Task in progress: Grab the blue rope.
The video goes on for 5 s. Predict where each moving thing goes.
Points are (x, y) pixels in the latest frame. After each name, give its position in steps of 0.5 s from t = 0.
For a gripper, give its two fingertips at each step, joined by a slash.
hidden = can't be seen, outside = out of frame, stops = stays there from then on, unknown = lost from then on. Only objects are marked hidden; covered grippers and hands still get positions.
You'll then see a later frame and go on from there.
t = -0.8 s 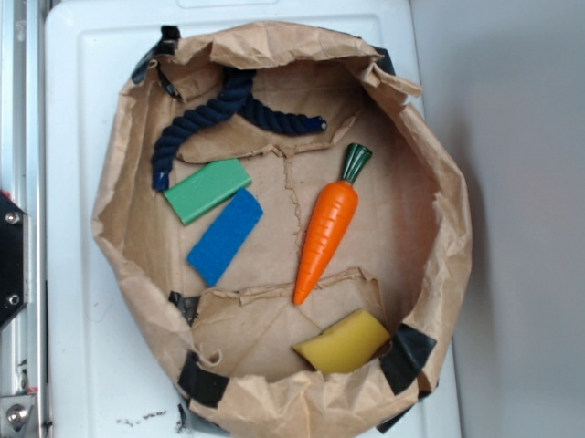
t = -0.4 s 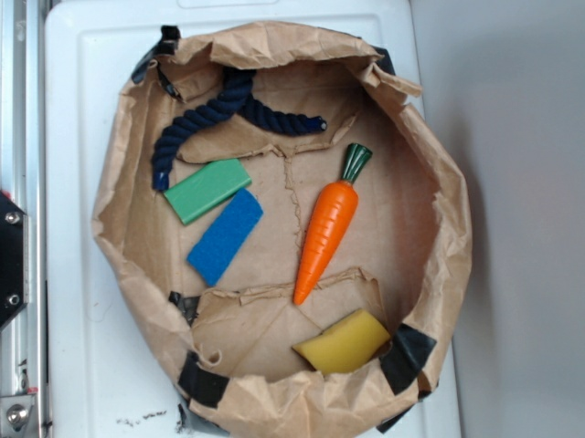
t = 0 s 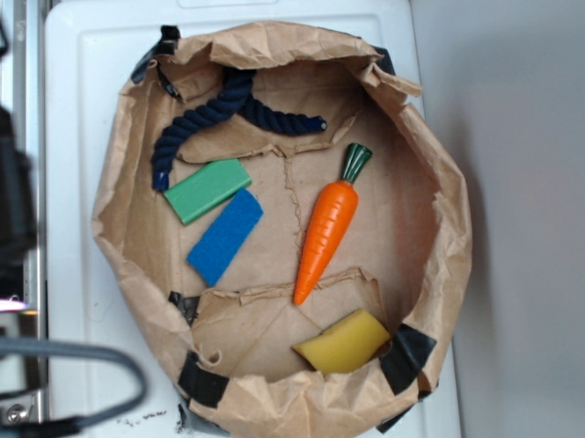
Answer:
black robot gripper: outside outside (247, 201)/(323, 214) (265, 164)/(338, 178) (260, 157)/(332, 171) (247, 141)/(316, 155) (234, 124)/(301, 139) (239, 134)/(305, 148) (256, 162)/(322, 173) (262, 122)/(325, 133) (271, 120)/(330, 130)

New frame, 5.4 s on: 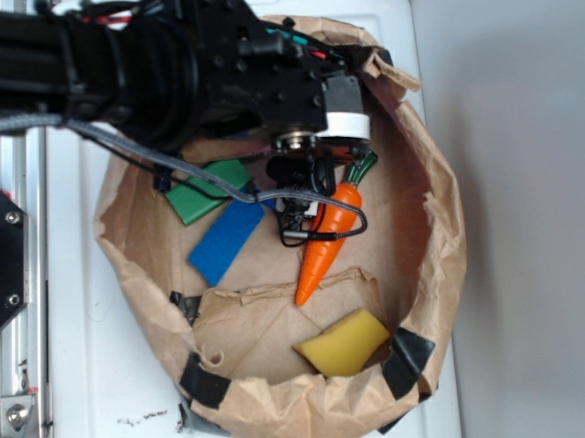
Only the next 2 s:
dark blue rope: (222, 111) (224, 112) (225, 112) (218, 108) (211, 104)
orange toy carrot: (333, 225) (344, 229) (339, 227) (332, 224) (325, 220)
black robot gripper: (279, 119)/(334, 128) (306, 127)/(334, 133) (308, 126)/(329, 131) (296, 111)/(317, 117) (284, 97)/(305, 102)

